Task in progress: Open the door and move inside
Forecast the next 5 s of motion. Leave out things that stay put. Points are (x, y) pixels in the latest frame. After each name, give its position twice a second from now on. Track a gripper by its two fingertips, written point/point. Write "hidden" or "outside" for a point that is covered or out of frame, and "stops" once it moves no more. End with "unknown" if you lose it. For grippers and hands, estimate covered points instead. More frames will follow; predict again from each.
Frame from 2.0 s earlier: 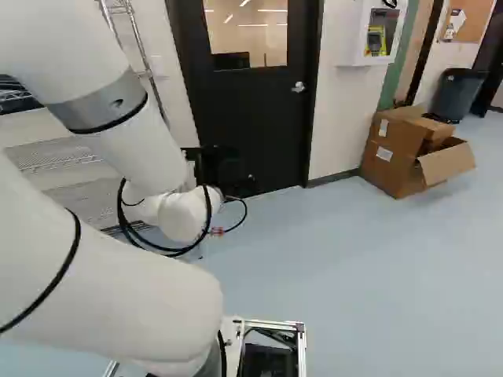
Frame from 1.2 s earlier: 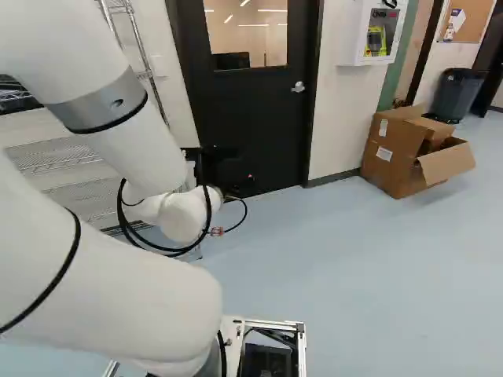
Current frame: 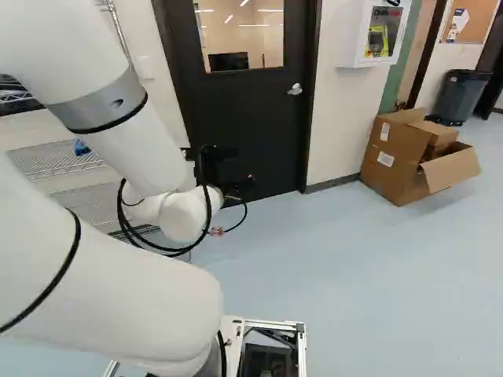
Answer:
black door with window: (244, 94) (236, 97) (222, 101) (196, 104) (180, 108) (164, 113) (150, 117) (135, 123) (126, 127) stops

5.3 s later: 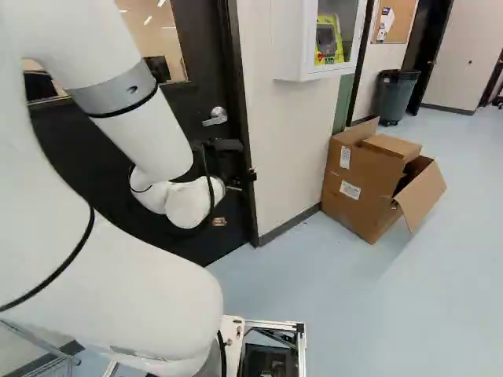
black robot gripper: (215, 163)/(254, 173) (211, 152)/(247, 157) (203, 144)/(234, 140) (200, 140)/(222, 124) (200, 137)/(211, 112) (202, 135)/(211, 109) (205, 133)/(210, 107) (207, 130)/(209, 104) (208, 129)/(211, 112) (209, 129)/(214, 118) (211, 131)/(218, 123)

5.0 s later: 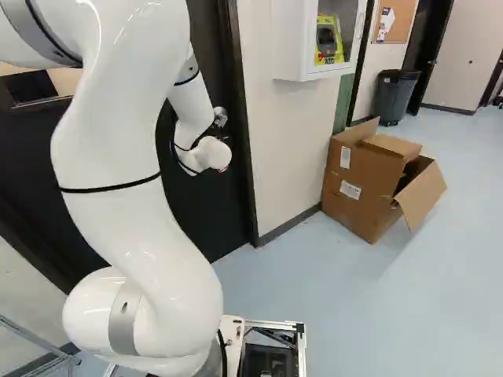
black robot gripper: (211, 131)/(218, 123) (214, 132)/(220, 125) (214, 132)/(221, 125) (214, 131)/(220, 124) (210, 129)/(217, 122) (205, 129)/(212, 122) (198, 134)/(209, 126) (188, 139)/(202, 136) (179, 141)/(196, 141) (172, 142)/(190, 143) (169, 142)/(187, 145)

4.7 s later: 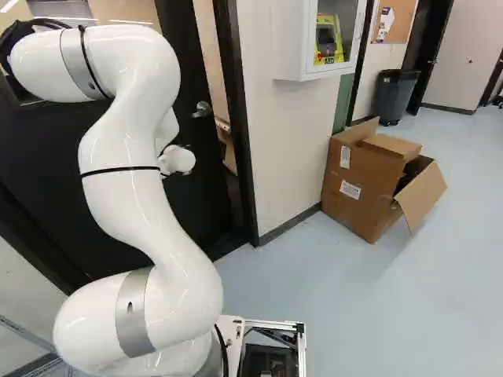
black robot gripper: (169, 142)/(187, 145) (170, 142)/(187, 145) (169, 141)/(186, 143) (169, 140)/(186, 141) (169, 139)/(186, 141) (169, 139)/(186, 141) (167, 141)/(184, 142) (164, 142)/(182, 144) (163, 142)/(183, 146) (167, 143)/(189, 148) (172, 144)/(197, 147)

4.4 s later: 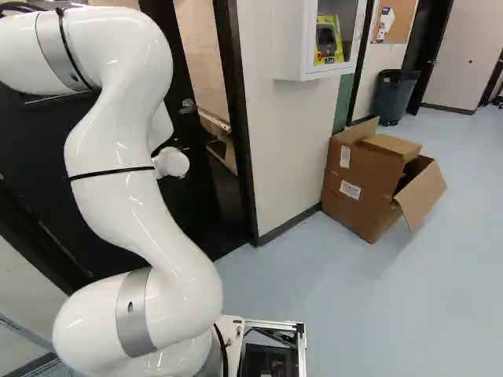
black door with window: (106, 120) (106, 120) (106, 120) (106, 120) (106, 120) (106, 120) (106, 120) (103, 125) (100, 131) (99, 136) (98, 141)
black robot gripper: (166, 143)/(188, 148) (171, 143)/(196, 147) (177, 144)/(204, 147) (182, 145)/(211, 146) (186, 148)/(218, 149) (196, 150)/(230, 155) stops

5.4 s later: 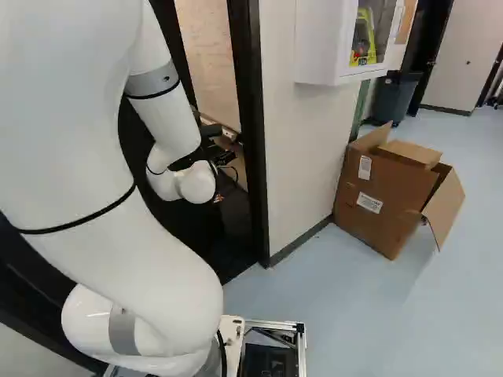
black robot gripper: (197, 150)/(232, 155) (197, 150)/(232, 155) (197, 150)/(232, 155) (195, 149)/(229, 154) (189, 146)/(223, 151) (182, 144)/(216, 150) (176, 144)/(210, 150) (170, 145)/(203, 151) (164, 146)/(198, 152) (158, 147)/(192, 153) (151, 148)/(185, 153)

